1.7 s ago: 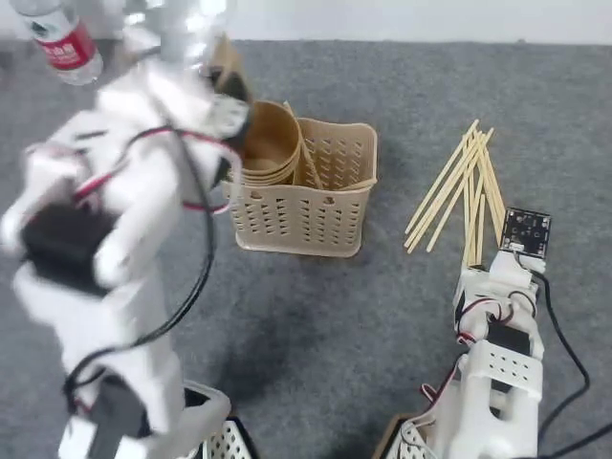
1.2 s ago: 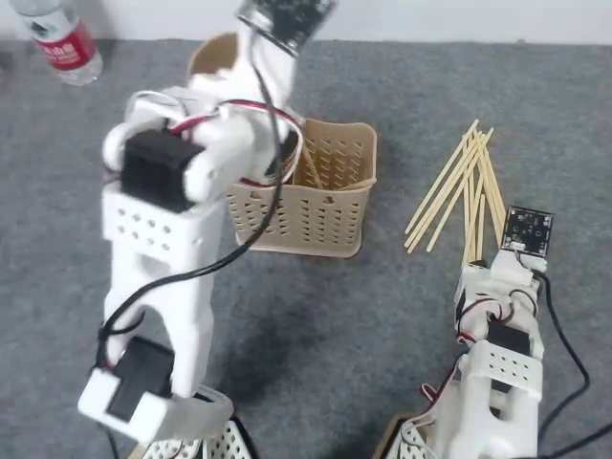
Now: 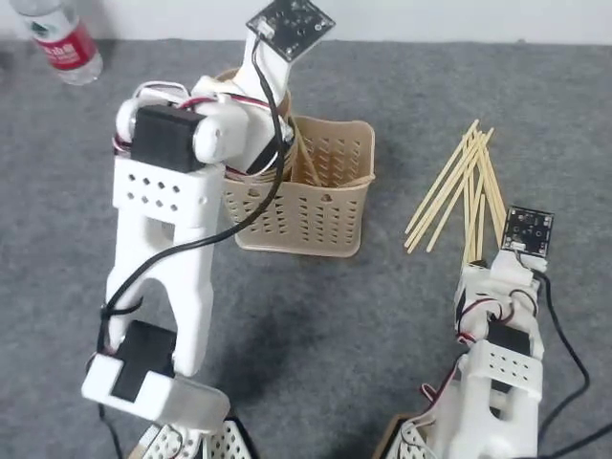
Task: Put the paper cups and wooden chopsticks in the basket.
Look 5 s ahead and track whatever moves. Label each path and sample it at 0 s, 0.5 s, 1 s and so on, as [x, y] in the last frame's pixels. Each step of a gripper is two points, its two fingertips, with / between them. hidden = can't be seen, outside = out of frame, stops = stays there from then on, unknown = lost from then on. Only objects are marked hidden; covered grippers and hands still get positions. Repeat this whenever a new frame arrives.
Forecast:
brown paper cup: [251, 117] [252, 121] [256, 129] [257, 141] [257, 143] [254, 145] [259, 148] [260, 152] [266, 169] [274, 188] [279, 174]
stack of brown paper cups: [256, 154] [259, 156] [259, 156] [259, 156] [259, 156] [256, 155] [260, 156] [262, 160] [268, 175] [274, 192] [279, 180]
beige perforated basket: [295, 185] [296, 185] [296, 186] [296, 186] [296, 186] [294, 185] [297, 185] [298, 186] [307, 193] [318, 201] [321, 202]
wooden chopstick: [310, 163] [311, 164] [312, 164] [312, 164] [312, 164] [309, 164] [312, 164] [313, 167] [320, 178] [329, 191] [334, 189]
wooden chopstick: [335, 188] [336, 191] [337, 191] [337, 191] [337, 191] [333, 190] [336, 189] [338, 192] [347, 203] [358, 215] [354, 217]
left gripper: [228, 136]/[273, 149] [233, 138]/[278, 160] [237, 142]/[282, 166] [239, 145]/[330, 191] [185, 120]/[288, 130] [165, 134]/[258, 125] [177, 147]/[263, 133] [180, 152]/[263, 143] [194, 167]/[273, 179] [212, 184]/[285, 221] [214, 169]/[289, 198]

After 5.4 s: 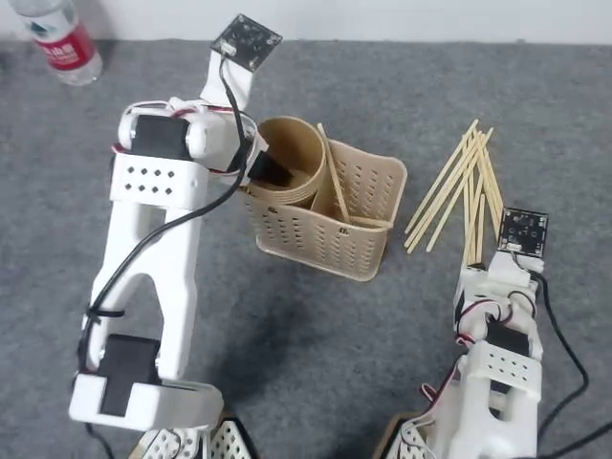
brown paper cup: [283, 163] [282, 166] [274, 151] [249, 147] [227, 150] [212, 154] [217, 156] [221, 153] [225, 150] stops
stack of brown paper cups: [283, 170] [282, 173] [274, 159] [251, 155] [230, 158] [215, 161] [220, 164] [223, 162] [227, 159] stops
beige perforated basket: [323, 204] [323, 205] [314, 196] [294, 189] [274, 187] [259, 187] [260, 189] [262, 188] stops
wooden chopstick: [338, 187] [338, 189] [330, 174] [310, 164] [290, 165] [274, 169] [279, 172] [281, 169] stops
wooden chopstick: [352, 219] [352, 221] [346, 207] [326, 198] [306, 197] [293, 198] [301, 198] [303, 196] stops
left gripper: [216, 157]/[292, 179] [224, 167]/[295, 189] [226, 158]/[261, 165] [202, 156]/[228, 159] [180, 160]/[206, 163] [164, 165]/[190, 168] [154, 178]/[193, 177] [112, 229]/[185, 211] [71, 281]/[177, 246] [35, 296]/[108, 258] [94, 314]/[159, 286]

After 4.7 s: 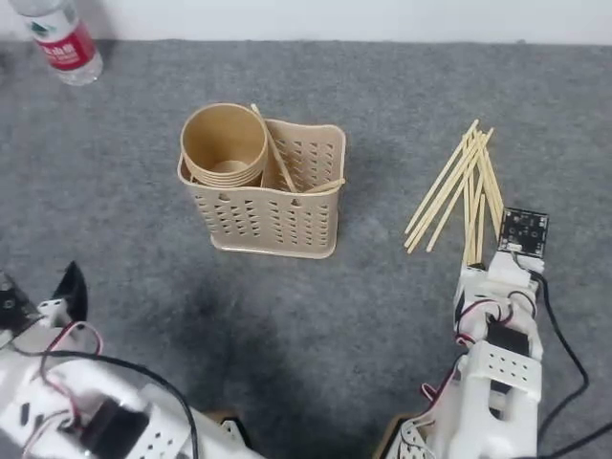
left gripper: [21, 298]/[74, 260] [143, 325]/[216, 303] [186, 335]/[277, 334] [186, 335]/[277, 334] [186, 335]/[277, 334] [186, 335]/[277, 334] [186, 335]/[277, 334] [186, 335]/[277, 334] [186, 335]/[277, 334] [171, 329]/[255, 323] [134, 313]/[201, 295]
right gripper: [473, 267]/[482, 267] [469, 265]/[478, 265] [503, 278]/[512, 279] [542, 290]/[553, 294] outside outside [518, 233]/[579, 231] [507, 232]/[566, 231] [494, 230]/[551, 230] [488, 227]/[542, 228] [492, 221]/[542, 223]

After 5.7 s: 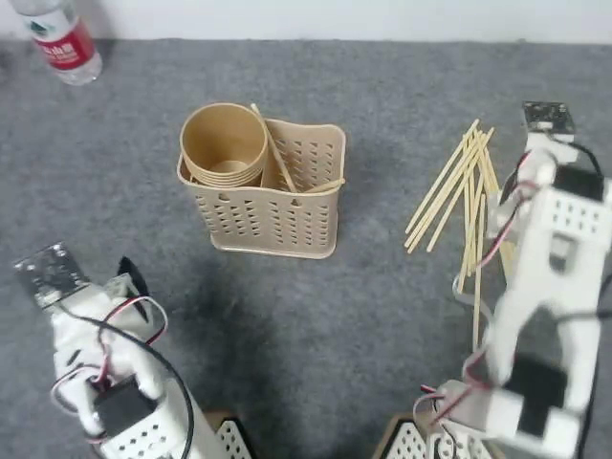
wooden chopstick: [498, 222] [498, 222] [498, 222] [498, 221] [497, 219] [497, 217] [460, 220] [422, 207] [386, 190] [356, 208] [347, 233]
left gripper: [81, 292]/[124, 256] [88, 271]/[137, 239] [96, 251]/[150, 222] [110, 281]/[145, 265] [120, 289]/[145, 274] stops
right gripper: [499, 212]/[543, 216] [495, 214]/[535, 218] [491, 216]/[526, 220] [487, 220]/[514, 223] [492, 219]/[505, 220] [492, 211]/[501, 210] [454, 214]/[462, 212] [426, 216]/[434, 212] [403, 216]/[411, 211] [383, 230]/[393, 223] [381, 232]/[397, 221]

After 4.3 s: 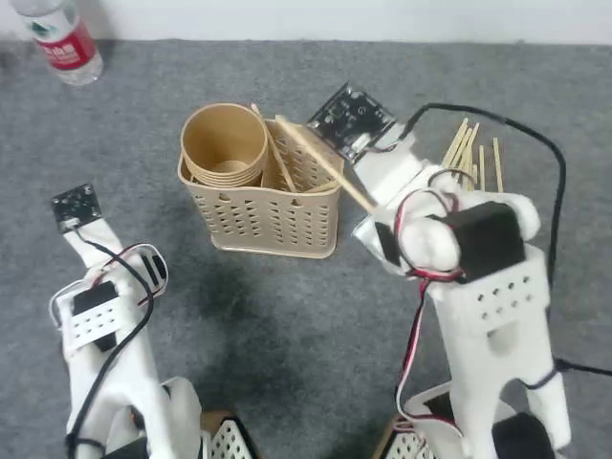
wooden chopstick: [360, 198] [350, 223] [341, 247] [332, 278] [323, 309] [323, 309] [318, 316] [300, 246] [357, 117] [296, 97] [276, 92]
right gripper: [384, 229]/[391, 224] [382, 231]/[395, 222] [379, 233]/[399, 220] [367, 276]/[387, 260] [352, 330]/[371, 311] [354, 333]/[370, 318] [358, 339]/[362, 333] [363, 285]/[369, 277] [378, 183]/[387, 178] [311, 139]/[321, 134] [284, 119]/[297, 111]

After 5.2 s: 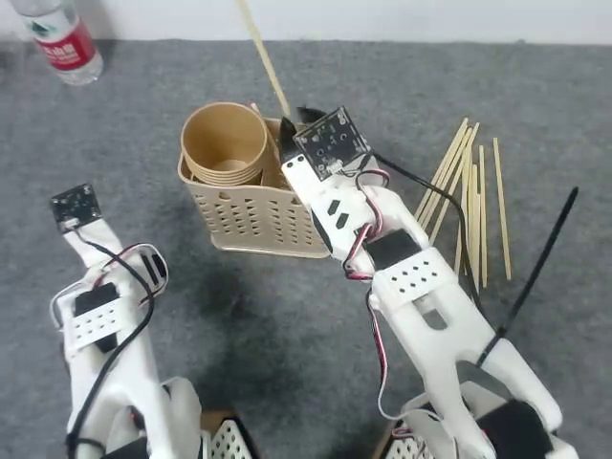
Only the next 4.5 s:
wooden chopstick: [279, 94] [305, 158] stops
wooden chopstick: [502, 208] [502, 208] hidden [502, 206] [503, 201] [504, 195] [499, 146] [367, 107] [265, 97] [262, 99]
right gripper: [284, 117]/[298, 107] [361, 129]/[395, 115] [483, 161]/[522, 159] [496, 206]/[528, 208] [498, 200]/[520, 201] [499, 195]/[513, 194] [496, 154]/[505, 153] [371, 134]/[381, 129] [263, 107]/[274, 101] [261, 109]/[272, 102]

